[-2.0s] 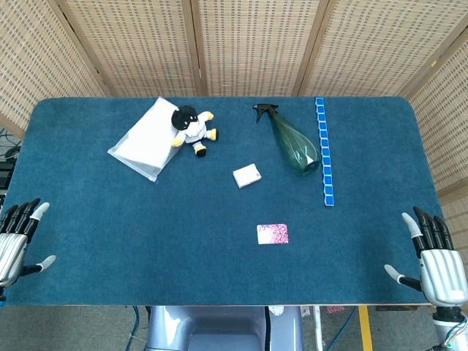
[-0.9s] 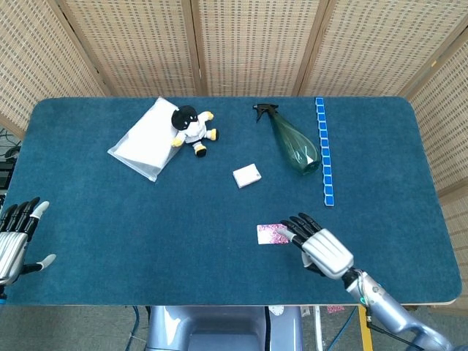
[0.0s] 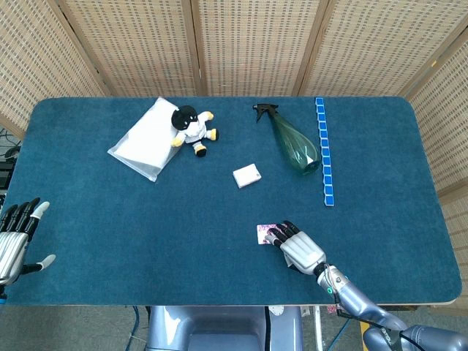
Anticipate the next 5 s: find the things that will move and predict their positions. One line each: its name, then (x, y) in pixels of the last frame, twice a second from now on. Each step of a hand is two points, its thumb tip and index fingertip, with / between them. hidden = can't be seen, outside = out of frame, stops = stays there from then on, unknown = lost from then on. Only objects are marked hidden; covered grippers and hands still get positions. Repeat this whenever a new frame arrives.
pink patterned playing card: (273, 234) (279, 234) (297, 230) (309, 227) (317, 226) stops
pink patterned playing card: (273, 234) (276, 235) (280, 234) (281, 233) (281, 233) (281, 233) (281, 238) (283, 259) (283, 264) stops
right robot hand: (285, 256)/(266, 238) (294, 259)/(276, 243) (311, 253)/(294, 238) (322, 248)/(305, 234) (325, 242)/(310, 226) (304, 244)/(287, 225) (298, 259)/(282, 243) (301, 278)/(285, 264) (295, 263)/(279, 239) (284, 254)/(271, 225) (275, 252)/(264, 220)

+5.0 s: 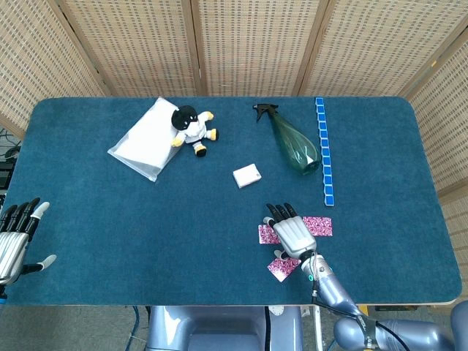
pink patterned playing card: (273, 234) (273, 234) (273, 234) (273, 234) (273, 234) (273, 234) (273, 235) (274, 236) (272, 238) (274, 254) (279, 260)
right robot hand: (275, 252)/(264, 220) (271, 246)/(266, 222) (270, 244)/(265, 222) (269, 244)/(266, 222) (270, 245)/(266, 223) (270, 245)/(266, 223) (270, 246)/(266, 224) (272, 247)/(267, 226) (271, 249)/(265, 228) (277, 265)/(265, 245) (283, 272)/(269, 253)

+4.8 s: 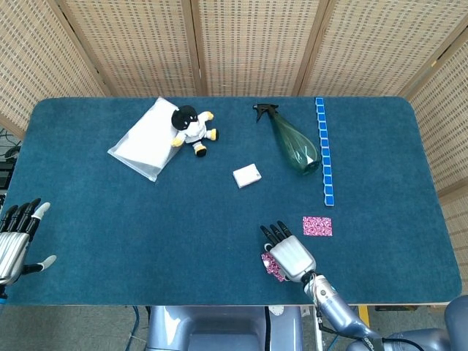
pink patterned playing card: (277, 259) (282, 262) (287, 264) stops
right robot hand: (281, 271)/(267, 251) (286, 274)/(271, 255) (290, 277)/(274, 258) (293, 277)/(275, 256) (296, 266)/(279, 239) (303, 247)/(295, 218) (309, 239)/(305, 213) (312, 238)/(310, 215) stops

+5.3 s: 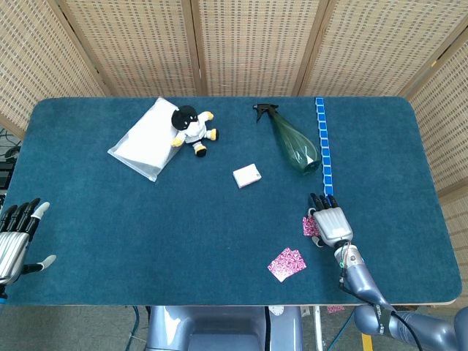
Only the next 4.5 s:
pink patterned playing card: (317, 226) (317, 227) (317, 228) (317, 227) (301, 243) (291, 258) (287, 263) stops
right robot hand: (312, 237)/(309, 216) (313, 238)/(309, 217) (312, 238)/(309, 219) (314, 237)/(310, 217) (301, 255)/(292, 235) (294, 270)/(283, 250) (290, 275)/(279, 256) (289, 276)/(277, 257) (288, 277)/(275, 257) (302, 263)/(293, 231)

